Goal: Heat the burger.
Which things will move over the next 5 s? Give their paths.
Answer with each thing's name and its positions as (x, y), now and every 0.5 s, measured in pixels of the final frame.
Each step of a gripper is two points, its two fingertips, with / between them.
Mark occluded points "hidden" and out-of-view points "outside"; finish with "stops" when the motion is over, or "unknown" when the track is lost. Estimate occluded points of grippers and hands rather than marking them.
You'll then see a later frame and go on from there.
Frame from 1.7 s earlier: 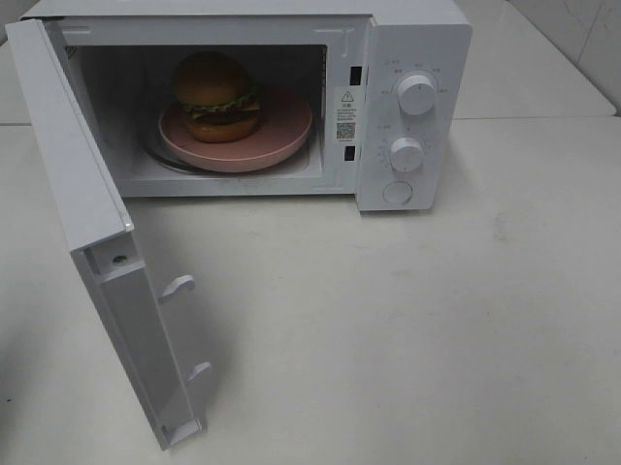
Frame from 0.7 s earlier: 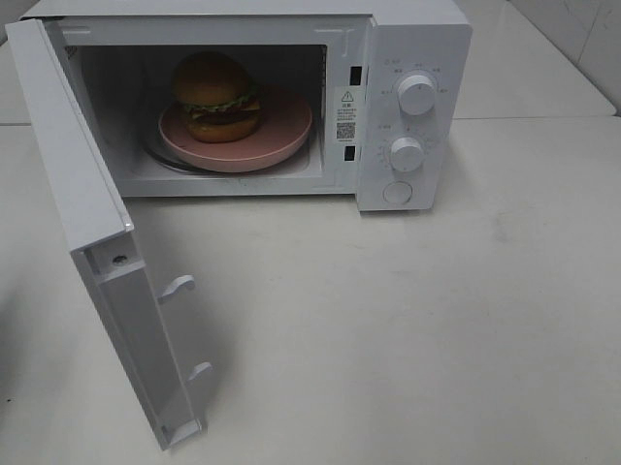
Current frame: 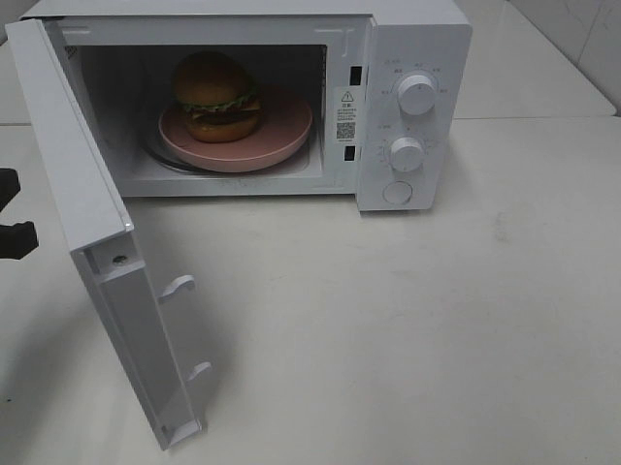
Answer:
white microwave door: (95, 213) (132, 192) (168, 171) (197, 144) (205, 126) (206, 121) stops
left gripper: (0, 180)/(15, 177) (33, 162)/(70, 160) (66, 144)/(125, 144) (111, 126)/(181, 124) (161, 117)/(228, 114) (184, 121)/(250, 119) (214, 135)/(281, 133) (260, 163)/(328, 161) (302, 229)/(367, 226) (117, 233)/(207, 239) outside

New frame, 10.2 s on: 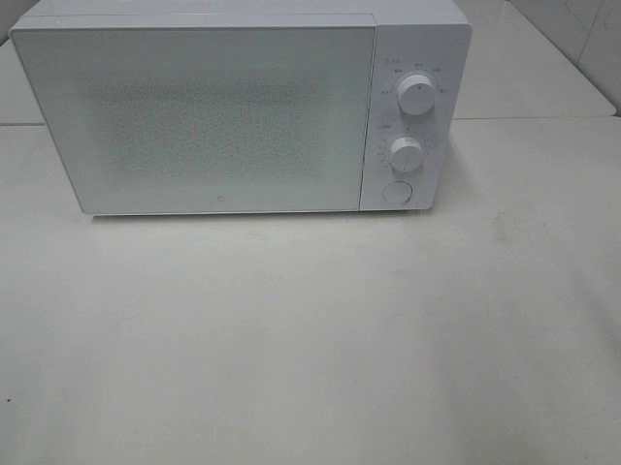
right gripper: outside outside (543, 134)/(618, 132) (523, 149)/(609, 146) (503, 154)/(595, 152) (468, 181)/(554, 179) (431, 190)/(513, 189) (393, 172)/(472, 171) (373, 155)/(452, 156) (369, 156)/(447, 157) (370, 159)/(447, 159)

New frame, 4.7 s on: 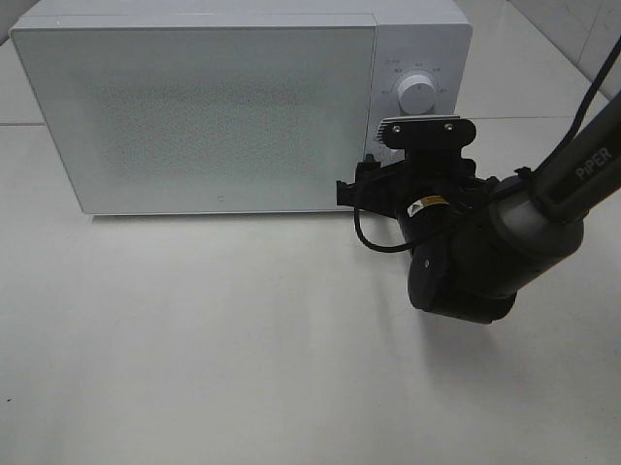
right gripper: (368, 161)/(445, 161) (371, 158)/(448, 158) (373, 157)/(449, 157) (371, 155)/(447, 155) (380, 154)/(435, 154) (388, 153)/(425, 153) (389, 150)/(424, 156) (392, 146)/(421, 162) (396, 142)/(417, 166) (402, 139)/(410, 169) (407, 138)/(405, 171)

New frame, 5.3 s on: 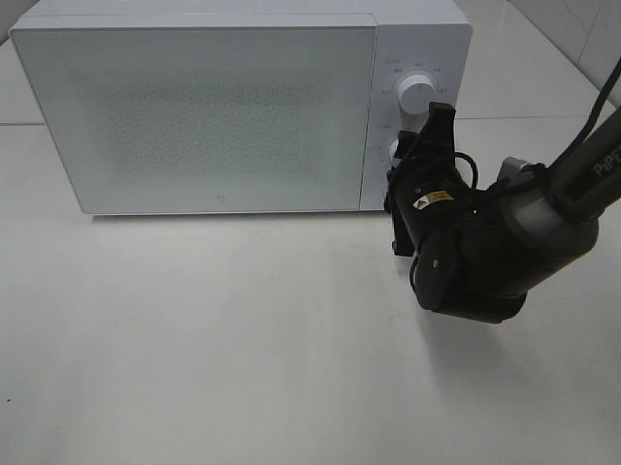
right gripper: (408, 138)/(405, 171) (407, 138)/(407, 171) (403, 129)/(404, 184) (391, 145)/(405, 208) (369, 181)/(414, 214) (400, 205)/(433, 171) outside outside outside outside outside

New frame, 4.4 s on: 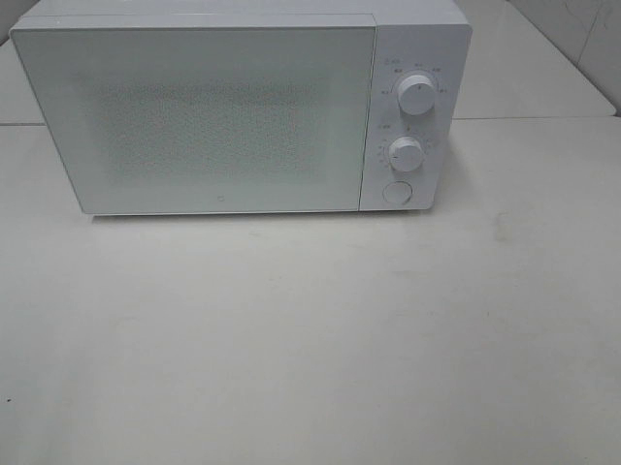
right gripper: outside outside outside outside outside (587, 81)/(619, 81) (553, 110)/(619, 112) (483, 168)/(571, 167) (430, 206)/(515, 204) (413, 220)/(485, 229) (426, 224)/(468, 259)

